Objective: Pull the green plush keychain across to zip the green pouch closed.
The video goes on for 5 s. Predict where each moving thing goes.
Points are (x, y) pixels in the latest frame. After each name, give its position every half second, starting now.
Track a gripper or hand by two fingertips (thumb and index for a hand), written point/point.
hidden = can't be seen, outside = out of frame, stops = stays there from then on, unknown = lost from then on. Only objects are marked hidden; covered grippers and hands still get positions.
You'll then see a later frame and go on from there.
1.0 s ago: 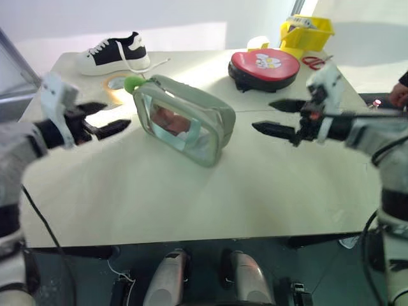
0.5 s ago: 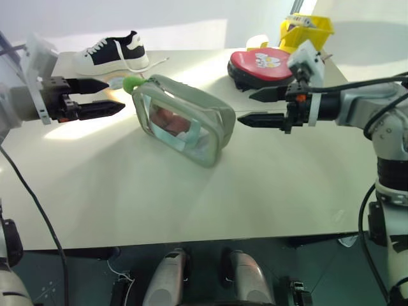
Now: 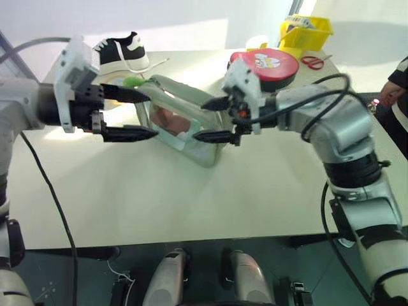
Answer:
green zip pouch: (184, 120) (184, 119) (192, 118) (200, 117) (202, 116) (194, 131) (198, 130) stops
green plush keychain: (134, 84) (129, 96) (138, 98) (147, 100) (149, 102) (139, 122) (141, 123) (141, 121) (140, 112) (175, 108) (171, 103)
left gripper: (151, 99)/(159, 133) (147, 92)/(156, 128) (145, 92)/(154, 127) (142, 92)/(153, 126) (138, 88)/(153, 122) (138, 96)/(154, 128) (98, 101)/(119, 124) (123, 111)/(142, 132) (137, 115)/(139, 117) (171, 112)/(177, 124) (139, 109)/(150, 126)
right gripper: (200, 106)/(192, 136) (213, 116)/(211, 124) (208, 107)/(206, 120) (203, 97)/(200, 116) (204, 99)/(200, 108) (196, 113)/(193, 122) (230, 87)/(223, 115) (235, 115)/(229, 123) (233, 115)/(227, 123) stops
human hand: (390, 103)/(381, 104) (386, 105)/(377, 107) (384, 104)/(376, 106) (383, 103)/(374, 104) (379, 101)/(370, 102) (373, 101)/(363, 101) outside (371, 102)/(362, 104) (383, 106)/(374, 106) (375, 104)/(366, 105) (375, 106)/(366, 106)

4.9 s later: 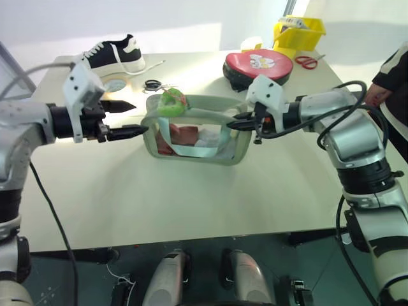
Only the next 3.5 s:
green plush keychain: (171, 103) (171, 99) (175, 102) (176, 103) (186, 88) (257, 92) (252, 140) (253, 147)
left gripper: (136, 107)/(149, 128) (152, 117)/(154, 120) (150, 123)/(152, 126) (149, 124)/(151, 127) (150, 124)/(152, 126) (153, 125)/(155, 127) (152, 124)/(154, 127) (141, 111)/(156, 132)
right gripper: (232, 117)/(226, 125) (231, 117)/(225, 125) (227, 85)/(224, 106) (190, 91)/(188, 113) (191, 87)/(189, 97) (259, 94)/(259, 98) (249, 135)/(245, 141) (284, 87)/(264, 112)
human hand: (374, 105)/(364, 106) (381, 109)/(372, 109) outside (381, 106)/(372, 107) (382, 107)/(373, 109) outside (381, 106)/(372, 107) outside

